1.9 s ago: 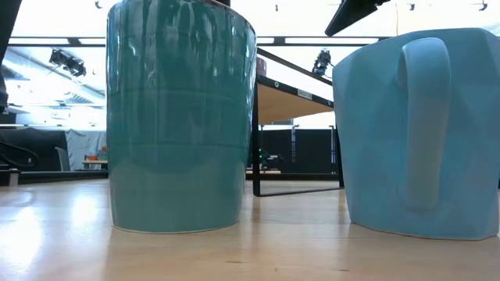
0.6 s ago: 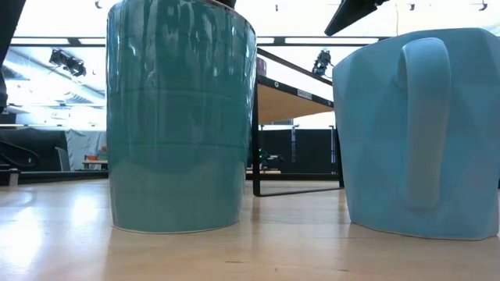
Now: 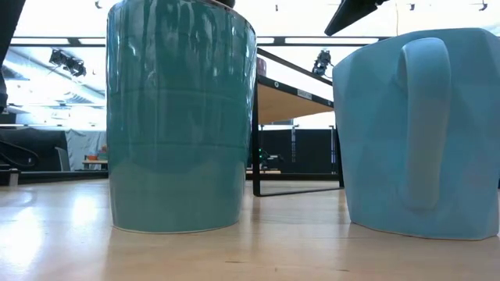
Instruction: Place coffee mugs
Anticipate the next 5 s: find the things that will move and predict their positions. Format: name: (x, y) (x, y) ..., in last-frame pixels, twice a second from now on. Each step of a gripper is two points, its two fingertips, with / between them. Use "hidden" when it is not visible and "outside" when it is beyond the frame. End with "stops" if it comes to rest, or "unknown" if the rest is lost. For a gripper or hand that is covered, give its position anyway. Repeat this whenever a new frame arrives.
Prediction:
light blue faceted mug: (418, 134) (418, 134) (418, 134) (418, 134) (418, 134) (418, 134) (401, 136) (411, 148) (413, 150) (399, 156) (386, 160)
robot's left gripper: (235, 51)/(235, 52) (255, 5)/outside outside outside outside (208, 17)/(193, 11) (207, 11)/(198, 5) (209, 9)/(202, 2) stops
robot's right gripper: (328, 35)/(326, 34) (331, 37)/(329, 37) (333, 37)/(330, 37) (377, 21)/(359, 31) (432, 11)/(394, 29) outside/(457, 24) (473, 75)/(438, 78) (451, 104)/(448, 105) (446, 109)/(445, 109) (404, 133)/(404, 133) (383, 139)/(383, 139)

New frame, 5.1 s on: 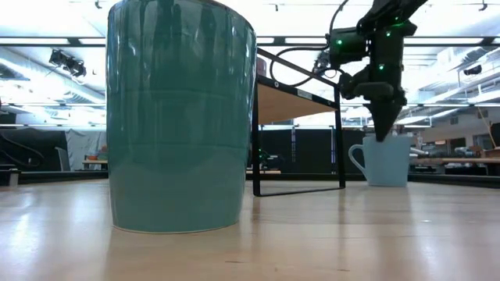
light blue faceted mug: (384, 161) (377, 162) (377, 162) (381, 161) (395, 161) (393, 161) (393, 161) (391, 161) (390, 161) (388, 151) (401, 158)
robot's left gripper: (208, 7)/outside (213, 4)/outside (211, 5)/outside (211, 5)/outside (215, 2)/outside (215, 3)/outside (213, 0)/outside (209, 2)/outside outside (210, 3)/outside outside
robot's right gripper: (380, 139)/(380, 139) (369, 135)/(371, 135) (399, 133)/(390, 133) (397, 145)/(394, 144) (389, 144)/(389, 145) (399, 134)/(395, 135) (413, 132)/(401, 132) (417, 136)/(405, 136) (410, 150)/(404, 150) (397, 137)/(396, 138) (400, 146)/(400, 146)

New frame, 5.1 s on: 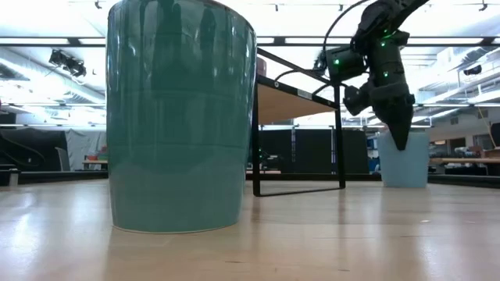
light blue faceted mug: (403, 159) (399, 160) (399, 160) (399, 160) (387, 161) (371, 137) (349, 97) (316, 67) (301, 71) (295, 73) (295, 73)
robot's left gripper: outside outside outside outside outside outside outside outside (207, 5)/outside stops
robot's right gripper: (401, 148)/(401, 148) (389, 138)/(387, 138) (409, 127)/(399, 127) (392, 140)/(388, 140) (387, 151)/(387, 151) (376, 133)/(376, 133) (344, 82)/(344, 83) (314, 50)/(315, 51) (300, 57)/(300, 59) (292, 54)/(293, 59) (314, 28)/(307, 33)

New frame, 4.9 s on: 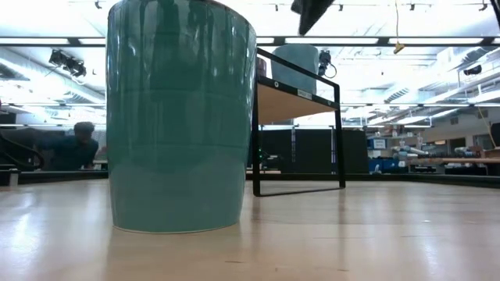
light blue faceted mug: (295, 73) (295, 73) (294, 73) (292, 71) (292, 66) (292, 61) (296, 60) (299, 67) (297, 70) (290, 71) (288, 72)
robot's right gripper: (305, 30)/(301, 36) (332, 40)/(320, 39) (322, 64)/(311, 62) (315, 63)/(310, 63) (311, 55)/(310, 55) (309, 48)/(308, 48) (308, 42)/(307, 43) (310, 55)/(309, 56) (310, 56)/(308, 57) (305, 51)/(301, 54) (301, 38)/(294, 43)

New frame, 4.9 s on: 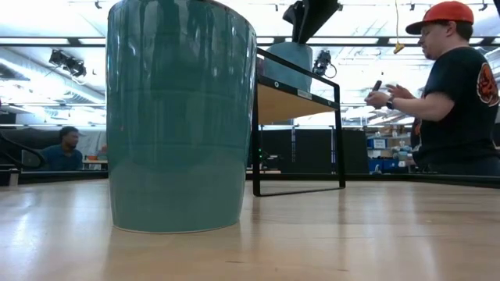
glossy green mug with white handle: (180, 115) (180, 115) (180, 115) (180, 115) (180, 115) (180, 116) (178, 115) (186, 82) (179, 50) (179, 30) (206, 11)
robot's left gripper: (209, 3)/outside outside outside outside (133, 1)/outside (158, 82)/(125, 96) (166, 103)/(144, 111) (134, 97)/(129, 98) (172, 9)/(171, 6) outside outside
robot's right gripper: (302, 45)/(295, 49) (320, 11)/(313, 20) outside outside outside outside/(392, 7) outside/(389, 3) outside/(385, 3) outside/(383, 9) stops

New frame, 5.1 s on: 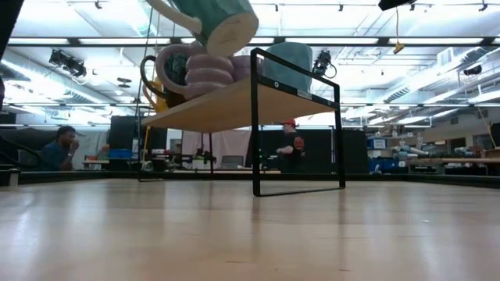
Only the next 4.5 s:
glossy green mug with white handle: (212, 7) (215, 21) (219, 38) (225, 42) (228, 43) (232, 42) (241, 43) (246, 45) (252, 47) (254, 48)
robot's left gripper: outside outside (228, 18)/(229, 16) (234, 21)/(235, 19) (237, 22)/(239, 19) (239, 22)/(241, 19) (247, 21)/(249, 18) (248, 24)/(255, 11) (255, 22)/(261, 9) (254, 21)/(260, 10)
robot's right gripper: outside/(381, 9) outside outside outside stops

